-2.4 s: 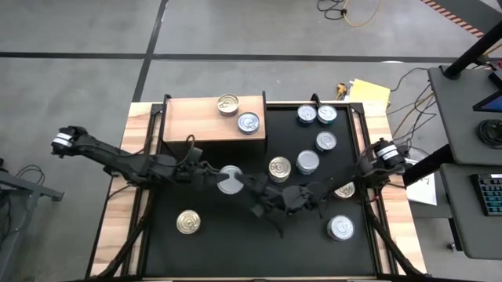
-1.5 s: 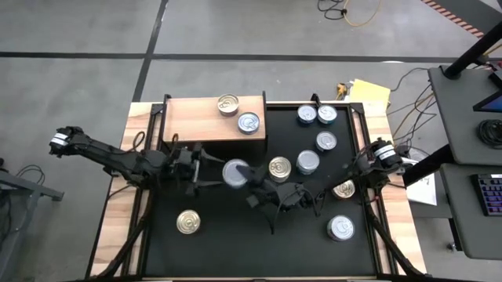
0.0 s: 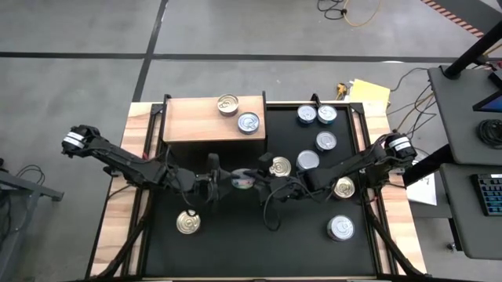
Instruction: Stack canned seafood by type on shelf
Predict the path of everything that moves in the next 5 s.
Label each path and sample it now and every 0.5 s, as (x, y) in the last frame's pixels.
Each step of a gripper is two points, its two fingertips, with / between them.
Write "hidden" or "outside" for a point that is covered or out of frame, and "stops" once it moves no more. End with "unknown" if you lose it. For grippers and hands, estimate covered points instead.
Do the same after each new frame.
silver can with green label: (243, 179) (224, 164) (204, 150) (189, 138) (187, 135) (187, 131) stops
left gripper: (239, 176)/(237, 183) (222, 162)/(220, 169) (204, 147)/(202, 155) (190, 136)/(191, 144) (185, 133)/(192, 141) (183, 129)/(193, 137) (182, 127)/(193, 136) stops
right gripper: (243, 172)/(246, 183) (253, 168)/(254, 179) (262, 163)/(263, 176) (270, 157)/(270, 173) (272, 151)/(271, 169) (272, 150)/(271, 168) (273, 150)/(271, 168) (273, 150)/(271, 168) (280, 149)/(279, 163) (287, 147)/(286, 159) (288, 147)/(286, 160)

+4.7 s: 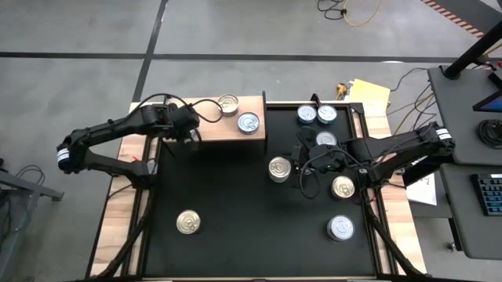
silver can with green label: (187, 129) (187, 129) (187, 128) (186, 127) (186, 124) (185, 121) hidden hidden hidden hidden (181, 108)
left gripper: (180, 124)/(194, 136) (180, 124)/(194, 136) (180, 123)/(194, 136) (180, 121)/(193, 134) (180, 118)/(191, 131) (180, 115)/(191, 128) (180, 111)/(191, 123) (180, 108)/(191, 120) (179, 107)/(190, 118) (178, 104)/(189, 116) (176, 102)/(187, 113)

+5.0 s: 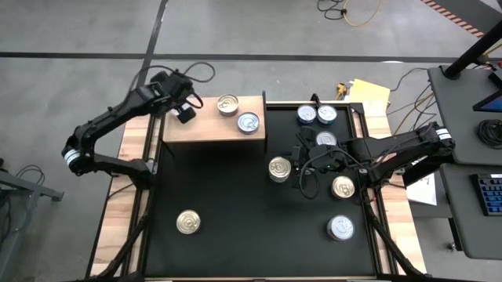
left gripper: (176, 102)/(187, 113) (174, 103)/(187, 115) (173, 106)/(187, 118) (173, 104)/(187, 117) (175, 107)/(188, 119) (182, 124)/(192, 135) (189, 146)/(193, 156) (197, 164)/(197, 172) (203, 170)/(201, 178) (202, 166)/(200, 174) (201, 162)/(199, 170)
right gripper: (288, 147)/(286, 160) (288, 147)/(286, 160) (288, 147)/(286, 160) (287, 148)/(286, 160) (288, 149)/(286, 161) (292, 153)/(288, 165) (298, 153)/(294, 170) (307, 156)/(301, 175) (317, 164)/(312, 181) (324, 171)/(320, 189) (326, 175)/(322, 192)

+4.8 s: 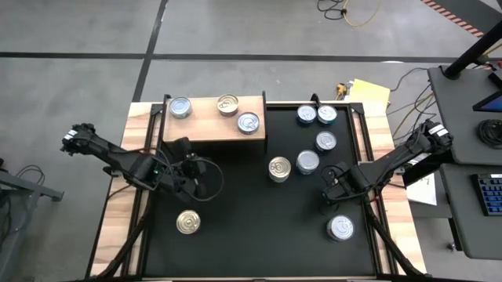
gold can with blue label: hidden hidden hidden hidden (322, 187) (313, 194) (304, 201) (296, 208) stops
left gripper: (198, 161)/(197, 168) (204, 164)/(202, 171) (210, 167)/(208, 175) (216, 172)/(213, 180) (222, 186)/(218, 193) (242, 199)/(238, 205) (262, 213)/(258, 218) (282, 226)/(278, 231) (289, 217)/(285, 223) (292, 213)/(288, 220) (290, 213)/(287, 219)
right gripper: (326, 175)/(322, 192) (324, 174)/(320, 192) (322, 174)/(318, 191) (320, 175)/(316, 192) (314, 180)/(311, 197) (311, 184)/(310, 199) (307, 187)/(308, 202) (304, 190)/(306, 205) (310, 190)/(313, 204) (310, 190)/(312, 204) (305, 190)/(307, 204)

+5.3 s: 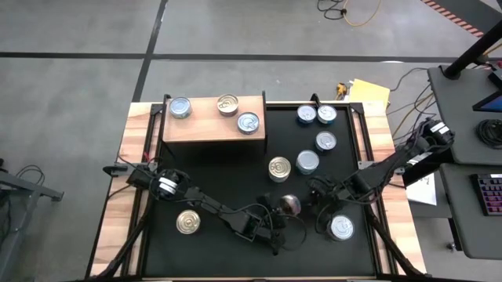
gold can with blue label: (289, 206) (288, 206) (289, 205) (289, 205) (289, 205) (275, 208) (269, 206) (265, 208) (258, 210) (252, 211) (248, 210)
left gripper: (288, 213)/(285, 219) (287, 213)/(284, 219) (288, 212)/(285, 219) (286, 214)/(283, 221) (283, 217)/(280, 223) (257, 203)/(254, 210) (247, 193)/(243, 208) (245, 195)/(239, 210) (242, 202)/(234, 209) (244, 205)/(240, 211) (244, 208)/(240, 213)
right gripper: (303, 190)/(304, 204) (299, 194)/(299, 211) (294, 197)/(291, 215) (293, 197)/(288, 214) (293, 198)/(287, 213) (282, 205)/(277, 213) (275, 207)/(273, 206) (269, 208)/(270, 207) (263, 208)/(265, 212) (257, 208)/(259, 212) (252, 208)/(254, 212)

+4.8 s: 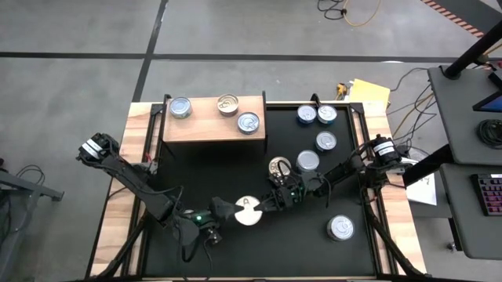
gold can with blue label: (248, 211) (248, 209) (245, 205) (241, 196) (235, 206) (231, 212) (235, 216) (238, 217) (239, 214) (242, 189) (239, 130)
left gripper: (244, 208)/(240, 213) (245, 208)/(241, 213) (242, 204)/(239, 211) (236, 195)/(236, 203) (231, 203)/(230, 211) (227, 207)/(226, 217) (231, 211)/(230, 221) (232, 211)/(230, 224) (226, 204)/(225, 226) (220, 190)/(220, 211) (214, 192)/(212, 211)
right gripper: (253, 208)/(255, 212) (250, 207)/(253, 211) (250, 204)/(253, 210) (256, 204)/(253, 213) (256, 206)/(264, 223) (266, 193)/(261, 220) (252, 202)/(252, 228) (247, 204)/(249, 227) (244, 206)/(245, 221) (246, 184)/(246, 195) (241, 126)/(243, 137)

